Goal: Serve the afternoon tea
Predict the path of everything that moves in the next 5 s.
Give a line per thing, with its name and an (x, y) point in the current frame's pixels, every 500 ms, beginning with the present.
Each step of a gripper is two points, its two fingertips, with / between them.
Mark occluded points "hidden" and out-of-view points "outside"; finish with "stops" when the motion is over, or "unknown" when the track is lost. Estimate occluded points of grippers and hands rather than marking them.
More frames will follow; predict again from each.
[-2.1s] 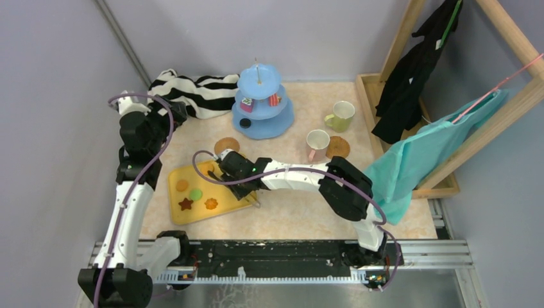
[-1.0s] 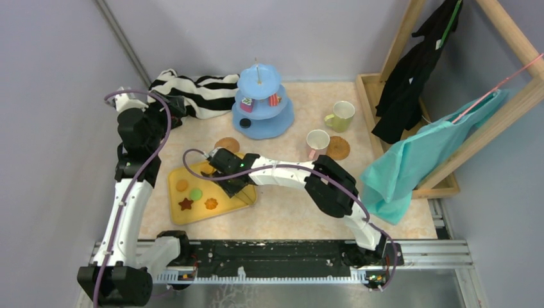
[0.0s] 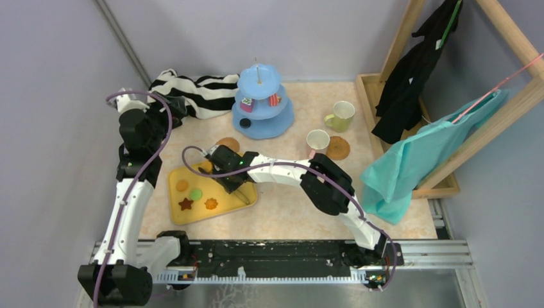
black-tipped metal tongs: (225, 184) (231, 180) (237, 177) (260, 165) (272, 155) (277, 146) (281, 141) (286, 136) (287, 131) (286, 125) (286, 125)
orange pastry: (205, 168) (213, 163) (221, 158) (249, 141) (263, 132) (270, 124) (275, 121) (281, 116) hidden hidden hidden
robot's left gripper: (164, 113)/(181, 98) (164, 113)/(181, 98) (164, 114)/(181, 100) (165, 116)/(182, 102) (169, 120)/(186, 106) (171, 123)/(188, 109) stops
robot's right gripper: (228, 189)/(232, 186) (230, 189)/(234, 185) (240, 183)/(244, 180) (262, 170)/(266, 168) (273, 161)/(278, 160) (276, 150)/(280, 149) (278, 144)/(283, 144) (284, 142)/(289, 142) (282, 132)/(287, 132) stops

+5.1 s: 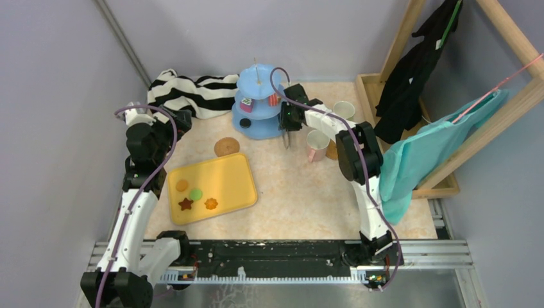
black-tipped metal tongs: (286, 125) (286, 125) (286, 125) (286, 125) (286, 129) (286, 131) (285, 133) (281, 146) (263, 173) (262, 188) (261, 190)
robot's left gripper: (172, 124)/(189, 111) (173, 125)/(189, 111) (173, 125)/(189, 111) (174, 124)/(190, 111) (175, 124)/(191, 111) (175, 124)/(191, 111) (175, 124)/(191, 111) (175, 126)/(191, 113) (174, 133)/(191, 120) (178, 156)/(194, 140) (159, 177)/(170, 156)
robot's right gripper: (281, 129)/(287, 130) (280, 130)/(287, 131) (280, 130)/(287, 131) (280, 130)/(288, 131) (281, 132)/(288, 133) (281, 135)/(288, 136) (278, 136)/(285, 136) (277, 150)/(284, 150) (259, 180)/(266, 177) (258, 195)/(263, 192) (259, 198)/(265, 194)

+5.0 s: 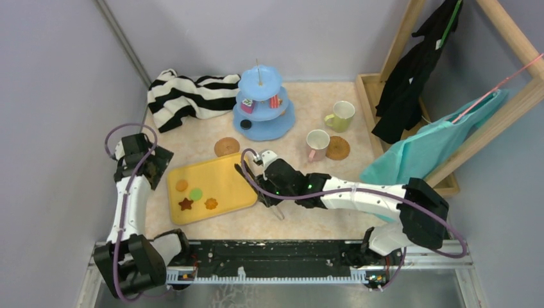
yellow tray: (212, 188) (212, 188) (216, 187) (224, 185) (238, 181) (242, 180) stops
black-tipped metal tongs: (261, 190) (260, 188) (260, 188) (261, 189) (262, 190) (259, 194) (252, 198) stops
round green cookie: (196, 194) (196, 194) (199, 193) (208, 191) (222, 186) (227, 185) stops
round orange biscuit: (182, 185) (182, 185) (185, 185) (193, 182) (208, 178) (212, 176) stops
brown star cookie: (185, 204) (185, 204) (190, 204) (198, 200) (212, 196) (217, 195) stops
orange flower cookie: (211, 203) (211, 203) (215, 203) (223, 200) (237, 196) (242, 195) (242, 195) hidden hidden hidden hidden
robot's left gripper: (159, 178)/(170, 157) (164, 202)/(170, 180) (172, 204)/(178, 183) (180, 200)/(184, 180) (198, 194)/(204, 174) (193, 182)/(201, 163) (175, 165)/(187, 147) (171, 160)/(183, 143) (168, 155)/(181, 137) stops
robot's right gripper: (259, 197)/(264, 194) (258, 196)/(264, 192) (259, 196)/(265, 193) (260, 196)/(265, 193) (261, 199)/(266, 195) (258, 202)/(263, 197) (254, 207)/(259, 202) (249, 207)/(255, 202) (254, 210)/(260, 204) (255, 211)/(261, 205) (251, 209)/(257, 202)

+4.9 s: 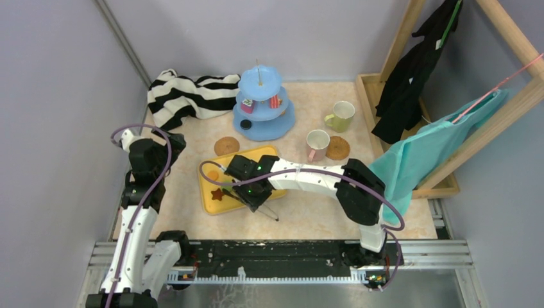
black-tipped metal tongs: (250, 201) (249, 201) (250, 201) (247, 197) (247, 197) (247, 195) (246, 195) (246, 196) (252, 189) (262, 179) (264, 182)
round green cookie: (227, 185) (227, 185) (227, 185) (227, 185) (226, 184) (225, 184) (225, 183) (225, 183) (233, 176) (238, 173) (238, 173)
robot's right gripper: (253, 210)/(259, 204) (252, 210)/(258, 204) (254, 209)/(260, 203) (251, 206)/(257, 200) (251, 207)/(258, 201) (250, 204)/(256, 198) (250, 204)/(256, 198) (251, 204)/(256, 198) (256, 198)/(261, 194) (265, 188)/(269, 185) (266, 191)/(270, 189)

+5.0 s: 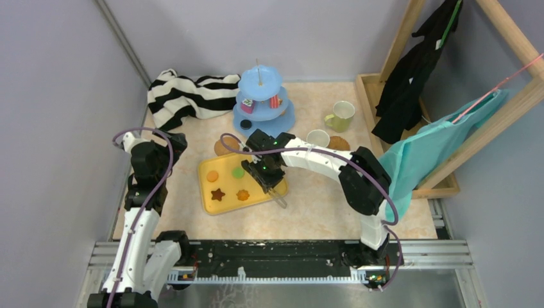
black-tipped metal tongs: (264, 182) (263, 183) (262, 185) (260, 187) (258, 186) (254, 183) (255, 183) (256, 182) (258, 169) (270, 157) (276, 151)
round green cookie: (238, 173) (238, 173) (238, 173) (238, 173) (238, 173) (237, 172) (237, 171) (237, 170) (240, 153) (254, 137) (263, 131)
robot's right gripper: (266, 191)/(270, 189) (265, 192)/(269, 189) (264, 194)/(271, 190) (263, 198)/(270, 193) (260, 194)/(267, 188) (257, 192)/(264, 186) (259, 191)/(264, 187) (260, 190)/(265, 185) (261, 177)/(266, 174) (273, 161)/(278, 158) (277, 157)/(283, 155)

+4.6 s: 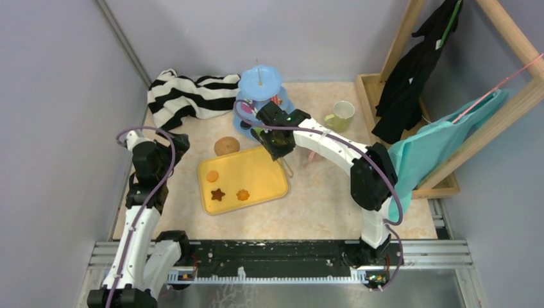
black-tipped metal tongs: (273, 153) (277, 151) (280, 146) (275, 142) (276, 142) (276, 142) (277, 142) (278, 143) (281, 142) (280, 150) (274, 172)
robot's right gripper: (275, 159)/(280, 156) (279, 156)/(285, 154) (281, 152)/(286, 150) (278, 148)/(283, 146) (278, 148)/(284, 146) (277, 148)/(284, 146) (276, 149)/(284, 146) (278, 149)/(285, 147) (279, 148)/(284, 146) (278, 157)/(283, 155) (274, 188)/(277, 185)

